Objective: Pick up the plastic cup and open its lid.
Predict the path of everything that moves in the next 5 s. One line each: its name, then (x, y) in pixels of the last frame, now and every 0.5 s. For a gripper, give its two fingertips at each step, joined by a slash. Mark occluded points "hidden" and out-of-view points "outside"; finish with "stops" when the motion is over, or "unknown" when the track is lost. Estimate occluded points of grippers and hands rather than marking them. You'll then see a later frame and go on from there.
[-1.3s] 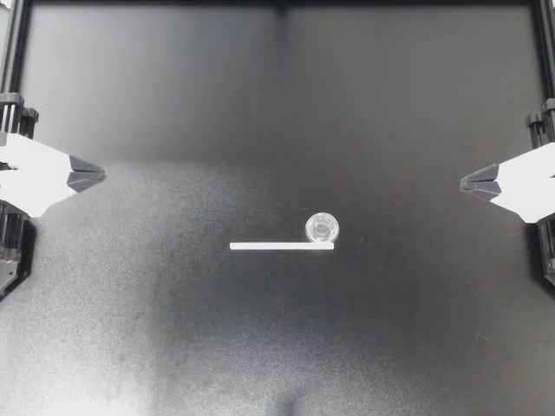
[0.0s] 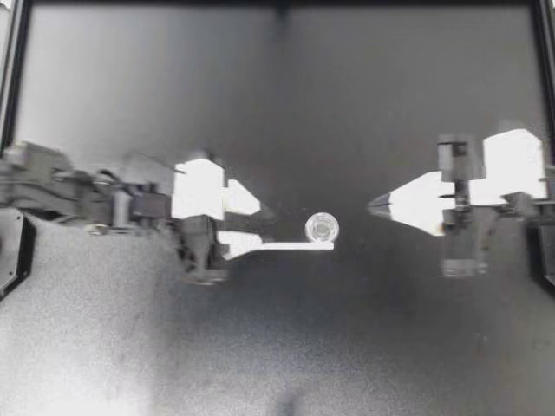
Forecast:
clear plastic cup: (322, 229) (322, 229) (321, 229) (318, 229) (314, 229) (312, 228) (304, 219) (291, 201) (286, 192) stops
clear round lid: (322, 228) (322, 228) (322, 228) (322, 228) (322, 228) (322, 228) (313, 218) (297, 198) (290, 188) (287, 188) (282, 182)
robot's left gripper: (258, 213)/(258, 244) (283, 220)/(283, 255) (299, 216)/(300, 251) (303, 215)/(304, 250) (309, 214)/(310, 248) (309, 217)/(309, 247) (302, 218)/(303, 241) (284, 195)/(284, 220) (282, 192)/(281, 216) (280, 192)/(279, 217) (278, 195)/(277, 220)
robot's right gripper: (378, 207)/(378, 207) (333, 221)/(333, 221) (329, 227)/(329, 227) (334, 232)/(334, 232) (332, 235)/(332, 234) (328, 234)/(328, 234) (333, 207)/(333, 207) (338, 230)/(335, 194) (328, 215)/(326, 181) (309, 211)/(310, 177) (313, 186)/(320, 148)

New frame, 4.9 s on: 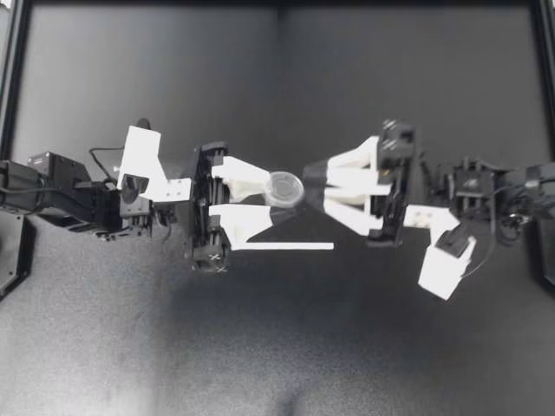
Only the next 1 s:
clear plastic cup: (283, 192) (277, 199) (259, 199)
clear round lid: (285, 188) (301, 203) (316, 222)
robot's left gripper: (278, 193)/(277, 219) (275, 200)/(274, 225) (252, 198)/(250, 226)
robot's right gripper: (309, 197)/(312, 161) (341, 171)/(357, 129) (333, 214)/(336, 164)

